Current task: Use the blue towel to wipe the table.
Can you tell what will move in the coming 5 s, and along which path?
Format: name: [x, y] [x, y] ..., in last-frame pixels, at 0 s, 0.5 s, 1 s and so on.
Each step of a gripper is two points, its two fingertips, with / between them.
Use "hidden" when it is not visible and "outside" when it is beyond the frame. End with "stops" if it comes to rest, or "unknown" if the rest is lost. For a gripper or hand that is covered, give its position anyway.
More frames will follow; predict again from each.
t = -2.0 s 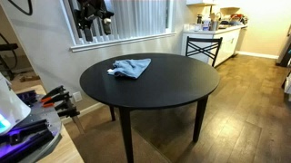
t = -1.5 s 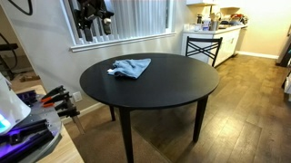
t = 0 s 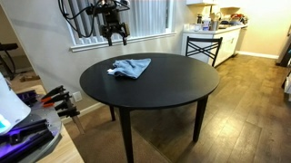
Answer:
blue towel: [130, 68] [130, 68] [130, 68] [130, 68] [130, 68] [130, 68] [130, 68] [134, 69] [139, 70] [141, 70] [141, 70]
gripper: [124, 46]/[111, 46] [118, 57]/[106, 54] [118, 57]/[106, 54] [118, 55]/[106, 52] [124, 61]/[113, 59] [129, 64]/[119, 63] [131, 65]/[121, 66] [132, 66]/[123, 66] [139, 67]/[129, 67] [150, 69]/[140, 67] [147, 68]/[137, 65]

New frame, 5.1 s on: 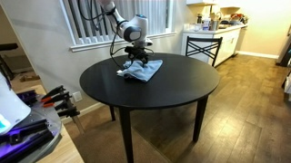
blue towel: [141, 70] [141, 70] [141, 70] [145, 71] [150, 73] [152, 74] [153, 74] [153, 75] [148, 72] [140, 68] [128, 66]
gripper: [143, 67]/[133, 64] [132, 67]/[122, 65] [137, 69]/[126, 68] [144, 72]/[133, 71] [152, 74]/[141, 72] [160, 75]/[148, 73] [158, 77]/[146, 77] [158, 78]/[147, 78] [149, 76]/[144, 76] [137, 72]/[135, 72] [125, 69]/[123, 69]

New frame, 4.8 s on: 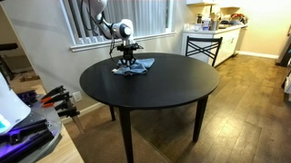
blue towel: [134, 67] [121, 65] [115, 64] [119, 65] [133, 68] [146, 72] [159, 75] [164, 76] [161, 74] [147, 69] [128, 65]
gripper: [130, 70]/[128, 70] [119, 68]/[117, 68] [113, 67]/[111, 67] [121, 68]/[119, 68] [139, 71]/[137, 71] [153, 76]/[150, 75] [159, 79]/[157, 78] [164, 80]/[162, 79] [160, 78]/[159, 77] [140, 72]/[138, 71] [118, 67]/[116, 67]

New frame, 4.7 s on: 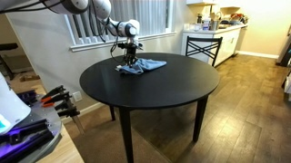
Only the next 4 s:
blue towel: [140, 66] [117, 64] [116, 64] [124, 65] [141, 67] [144, 68] [139, 67] stops
gripper: [130, 69]/[129, 69] [109, 66]/[107, 66] [106, 67]/[104, 66] [125, 67]/[123, 66] [148, 67]/[146, 66] [145, 65]/[144, 64] [132, 59]/[127, 57] [129, 53]/[119, 50] [128, 50]/[117, 47]

